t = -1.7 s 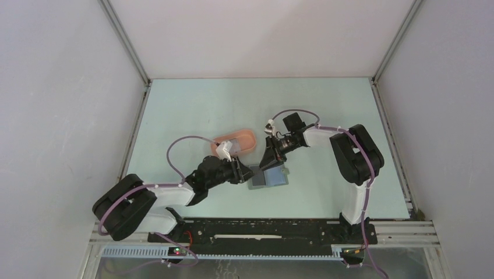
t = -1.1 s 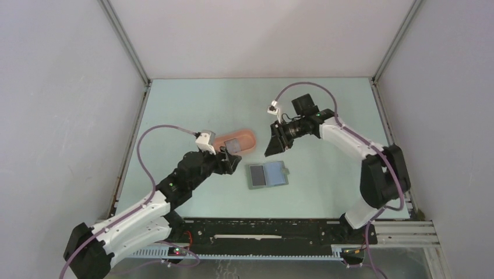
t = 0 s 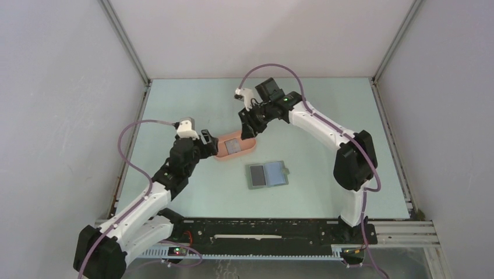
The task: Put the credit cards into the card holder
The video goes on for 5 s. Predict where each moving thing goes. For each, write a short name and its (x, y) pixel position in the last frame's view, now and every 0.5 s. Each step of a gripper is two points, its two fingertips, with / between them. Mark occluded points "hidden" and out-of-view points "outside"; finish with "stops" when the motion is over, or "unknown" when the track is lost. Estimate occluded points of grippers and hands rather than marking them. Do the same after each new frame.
pink oval tray: (235, 144) (234, 145) (234, 147) (236, 148) (239, 151) (239, 152) stops
grey credit card with black stripe: (232, 146) (233, 146) (233, 147) (235, 149) (237, 152) (237, 154) (236, 155) (240, 152) (238, 153) stops
robot's left gripper: (200, 141)/(216, 139) (200, 136)/(209, 133) (206, 139)/(207, 138) (213, 140)/(214, 139) (216, 148)/(217, 147) (216, 148)/(217, 147) (207, 142)/(210, 141) (211, 145)/(214, 144) (216, 145)/(219, 143) (223, 149)/(227, 146) (219, 150)/(225, 148)
robot's right gripper: (242, 138)/(246, 134) (230, 142)/(236, 138) (227, 146)/(238, 140) (229, 147)/(241, 141) (229, 153)/(240, 144) (229, 159)/(239, 148) (231, 157)/(239, 149) (237, 152)/(244, 145) stops

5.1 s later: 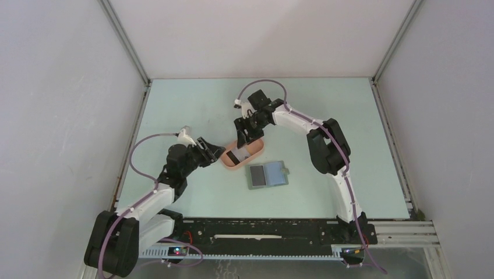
robot's left gripper: (218, 152)/(224, 149) (220, 164)/(227, 161) (224, 163)/(227, 162) (224, 163)/(227, 162) (224, 162)/(227, 161) (225, 162)/(226, 161) (224, 161)/(226, 160) (222, 161)/(226, 160) (219, 159)/(224, 157) stops
robot's right gripper: (239, 147)/(248, 143) (237, 149)/(245, 145) (232, 157)/(239, 154) (233, 156)/(239, 156) (236, 151)/(244, 149) (231, 154)/(239, 154) (227, 152)/(234, 154) (233, 151)/(239, 151) (240, 145)/(247, 143) (240, 148)/(246, 145) (235, 152)/(241, 150)

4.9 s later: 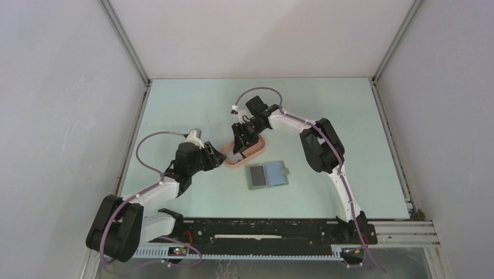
robot's left gripper: (218, 158)/(225, 156) (215, 149)/(222, 148) (221, 146)/(228, 147) (220, 142)/(228, 144) (225, 140)/(231, 143) (227, 145)/(230, 147) (220, 136)/(224, 137) (192, 136)/(213, 136) (207, 151)/(221, 146) (217, 159)/(225, 155) (220, 162)/(225, 159)
robot's right gripper: (235, 152)/(241, 150) (243, 130)/(247, 124) (263, 135)/(265, 121) (258, 141)/(260, 135) (258, 142)/(261, 137) (258, 142)/(260, 139) (253, 145)/(256, 142) (248, 147)/(252, 142) (236, 148)/(243, 142) (235, 152)/(243, 148) (233, 152)/(241, 149)

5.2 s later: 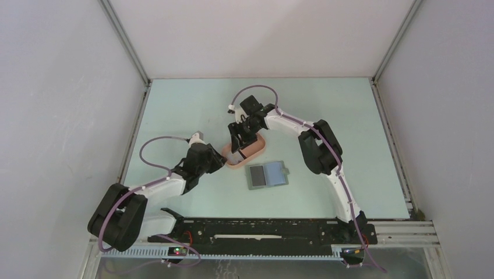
robot's left gripper: (222, 161)/(225, 159) (223, 158)/(224, 158) (223, 157)/(223, 157) (224, 156)/(224, 156) (225, 156)/(225, 155) (226, 155)/(226, 155) (225, 155)/(225, 155) (220, 154)/(226, 151) (223, 146)/(234, 145) (235, 144)/(249, 144) (232, 144)/(246, 144)
robot's right gripper: (233, 152)/(241, 149) (231, 153)/(239, 150) (231, 154)/(239, 151) (232, 153)/(239, 152) (230, 152)/(237, 152) (235, 142)/(242, 141) (242, 140)/(248, 136) (248, 137)/(253, 132) (252, 141)/(257, 135) (261, 134)/(266, 129) (264, 139)/(270, 134)

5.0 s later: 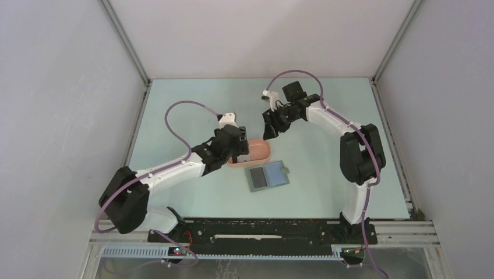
pink oval tray: (249, 153) (248, 153) (248, 152) (249, 150) (250, 147) stops
robot's left gripper: (233, 145)/(247, 144) (211, 135)/(228, 137) (213, 130)/(230, 133) (215, 139)/(225, 136) (221, 141)/(228, 139) (224, 139)/(230, 136) (220, 141)/(228, 139) (226, 147)/(235, 144) (227, 154)/(235, 150) (231, 155)/(236, 153) (233, 154)/(236, 153)
robot's right gripper: (264, 139)/(270, 134) (259, 144)/(265, 136) (265, 142)/(269, 135) (266, 142)/(269, 139) (265, 129)/(265, 129) (258, 118)/(261, 110) (248, 130)/(253, 121) (241, 142)/(250, 137) (242, 145)/(252, 141) (241, 146)/(250, 142) (238, 147)/(247, 145)

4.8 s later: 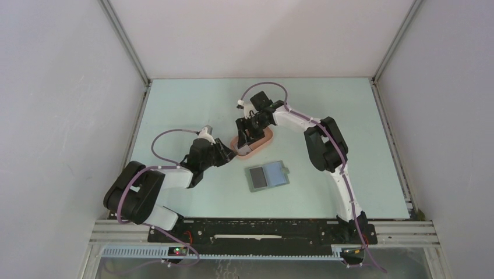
robot's right gripper: (239, 147)/(248, 144) (239, 146)/(247, 146) (240, 144)/(249, 143) (243, 141)/(252, 138) (242, 141)/(250, 138) (237, 144)/(245, 143) (236, 146)/(242, 148) (241, 142)/(248, 142) (244, 141)/(255, 133) (244, 148)/(255, 136) (249, 143)/(256, 136)

